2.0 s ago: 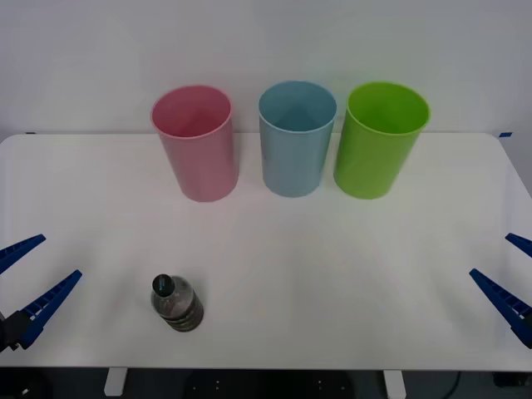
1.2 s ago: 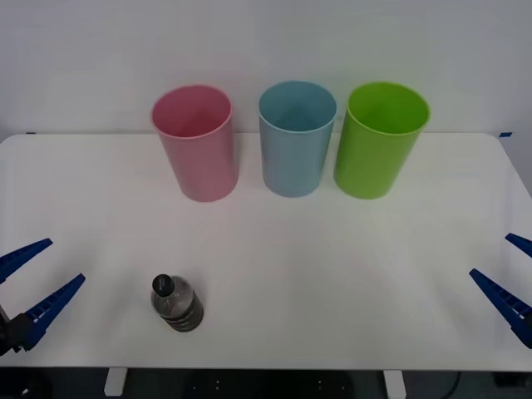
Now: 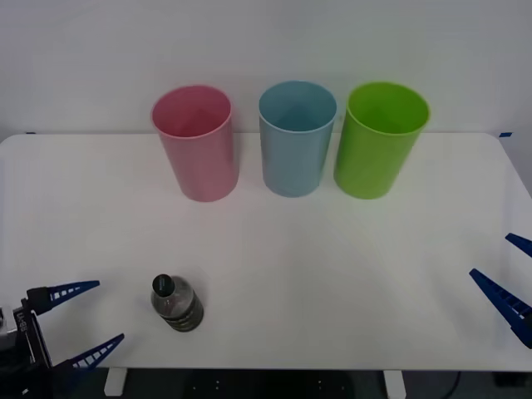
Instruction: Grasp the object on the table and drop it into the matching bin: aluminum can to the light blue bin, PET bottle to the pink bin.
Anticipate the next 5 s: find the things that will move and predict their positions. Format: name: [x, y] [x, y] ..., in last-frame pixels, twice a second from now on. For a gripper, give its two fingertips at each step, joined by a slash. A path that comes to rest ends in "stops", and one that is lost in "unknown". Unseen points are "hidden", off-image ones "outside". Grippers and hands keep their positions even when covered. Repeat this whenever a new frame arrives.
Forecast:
PET bottle with black cap and dark label: [177, 303] [177, 303] [177, 303] [177, 303] [177, 303] [176, 302] [170, 298] [163, 293] [126, 267] [82, 236] [62, 194]
robot's left gripper: [120, 332]/[97, 284] [133, 341]/[112, 293] [157, 335]/[135, 289] [178, 330]/[155, 284] [192, 324]/[170, 279] [204, 320]/[181, 276] [198, 300]/[190, 286] [186, 291]/[181, 281] [156, 266]/[149, 258] [104, 238]/[96, 233] [70, 176]/[62, 173]

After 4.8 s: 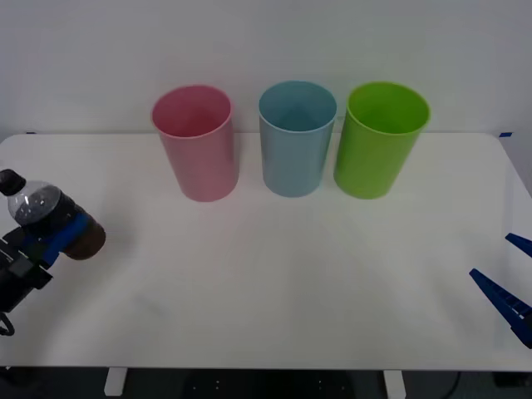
PET bottle with black cap and dark label: [55, 217] [74, 160] [92, 103] [115, 54] [149, 42] [168, 36] [179, 45] [197, 112] [208, 153] stops
robot's left gripper: [76, 207]/[68, 203] [65, 128]/[58, 126] [87, 75]/[78, 72] [139, 51]/[130, 46] [174, 42]/[165, 37] [188, 39]/[179, 34] [204, 43]/[178, 30] [204, 45]/[167, 28] [162, 67]/[129, 50] [107, 105]/[78, 86] [53, 156]/[19, 131]

